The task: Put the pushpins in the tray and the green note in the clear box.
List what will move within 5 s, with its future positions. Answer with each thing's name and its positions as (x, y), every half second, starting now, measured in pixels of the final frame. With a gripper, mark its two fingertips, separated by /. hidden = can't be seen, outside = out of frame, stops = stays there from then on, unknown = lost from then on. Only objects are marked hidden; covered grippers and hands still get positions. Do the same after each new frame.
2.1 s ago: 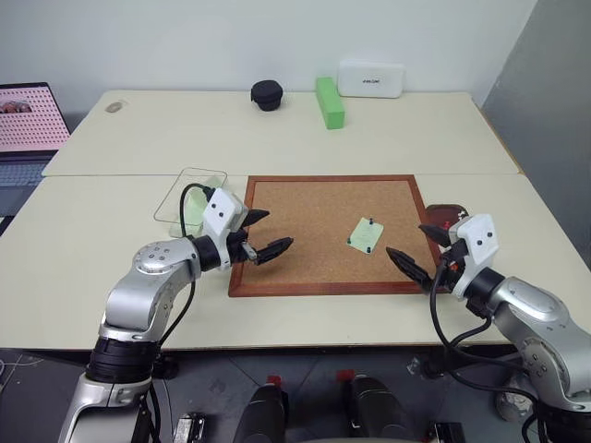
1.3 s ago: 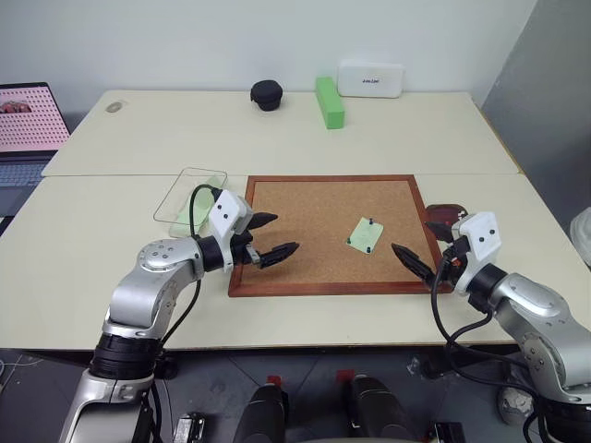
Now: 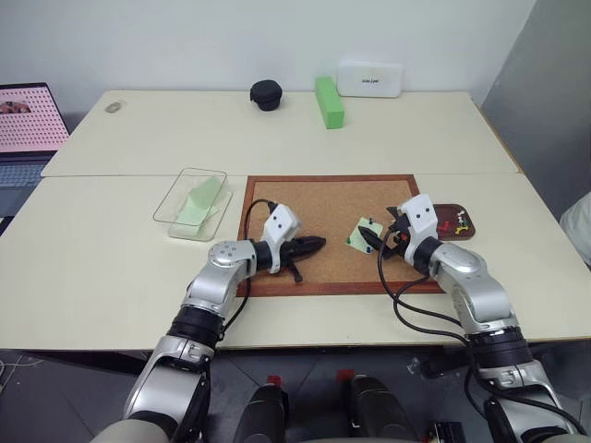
blue pushpin: (371, 221) (371, 221) hidden hidden hidden hidden hidden hidden hidden (455, 222) (455, 222)
right gripper: (386, 209)/(358, 226) (377, 210)/(352, 224) (366, 213)/(358, 219) (368, 210)/(365, 213) (382, 195)/(379, 198) (414, 202)/(407, 204) (446, 209)/(436, 210) (448, 214)/(430, 218) (416, 220)/(393, 232) (383, 226)/(356, 246) (371, 240)/(350, 258)

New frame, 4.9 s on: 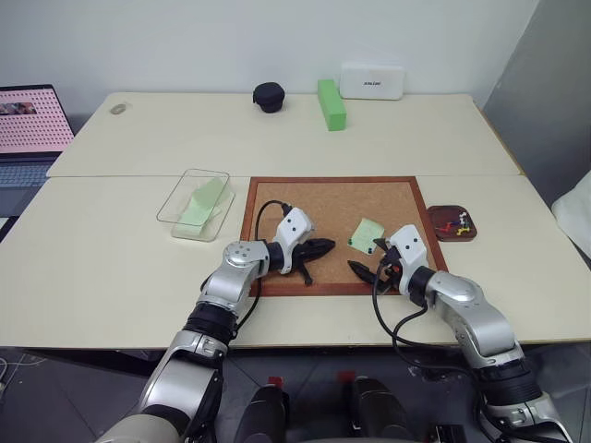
blue pushpin: (369, 250) hidden hidden hidden hidden hidden hidden (455, 215) stops
right gripper: (373, 240)/(347, 261) (365, 242)/(356, 249) (366, 244)/(363, 247) (399, 217)/(397, 220) (436, 214)/(433, 216) (438, 209)/(421, 221) (416, 209)/(387, 231) (367, 223)/(343, 248) (351, 229)/(333, 250) (344, 235)/(338, 242) (345, 230)/(343, 234)

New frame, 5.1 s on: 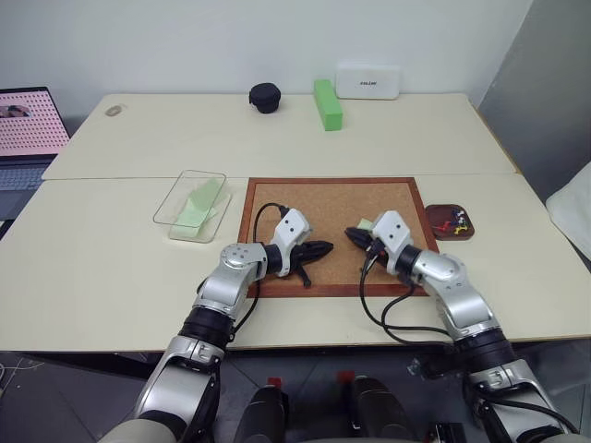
green paper note: (368, 234) (375, 230) (370, 223) (360, 221) (360, 221) (360, 221) (360, 221) (360, 221) (361, 221) (364, 221) (365, 218)
left gripper: (333, 244)/(333, 246) (333, 244)/(333, 246) (335, 232)/(341, 240) (340, 212)/(358, 232) (342, 209)/(363, 238) (358, 213)/(375, 249) (361, 215)/(376, 253) (358, 214)/(373, 250) (350, 214)/(368, 245) (363, 214)/(381, 243) (371, 215)/(385, 237)
right gripper: (346, 228)/(344, 232) (356, 216)/(354, 220) (364, 193)/(361, 196) (375, 185)/(372, 188) (422, 191)/(418, 194) (450, 204)/(445, 206) (465, 209)/(448, 212) (463, 205)/(426, 215) (404, 209)/(375, 231) (410, 217)/(380, 240) (423, 218)/(392, 240)

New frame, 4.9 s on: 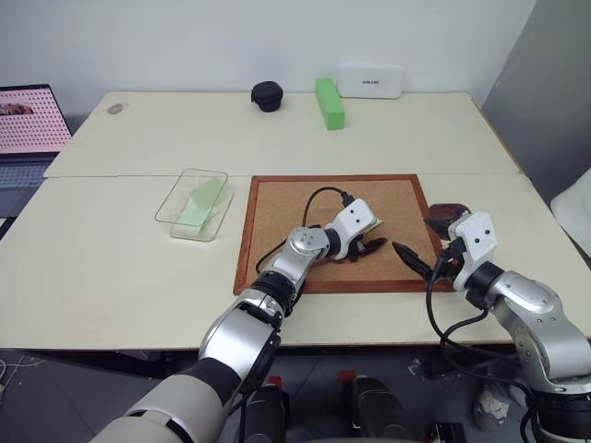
green paper note: (365, 219) (366, 216) (364, 214) (300, 183) (229, 188) (188, 193) (191, 189) (194, 193) (198, 201) stops
left gripper: (371, 214)/(388, 240) (368, 217)/(376, 225) (369, 213)/(372, 217) (302, 181)/(305, 185) (230, 184)/(234, 185) (181, 187)/(196, 185) (165, 182)/(204, 179) (162, 187)/(206, 184) (167, 195)/(211, 194) (170, 197)/(213, 196) (175, 198)/(219, 197)
right gripper: (423, 219)/(392, 242) (425, 213)/(392, 235) (416, 212)/(382, 234) (382, 197)/(354, 227) (356, 188)/(332, 222) (343, 184)/(320, 221) (346, 187)/(322, 223) (347, 186)/(323, 221) (349, 185)/(324, 220) stops

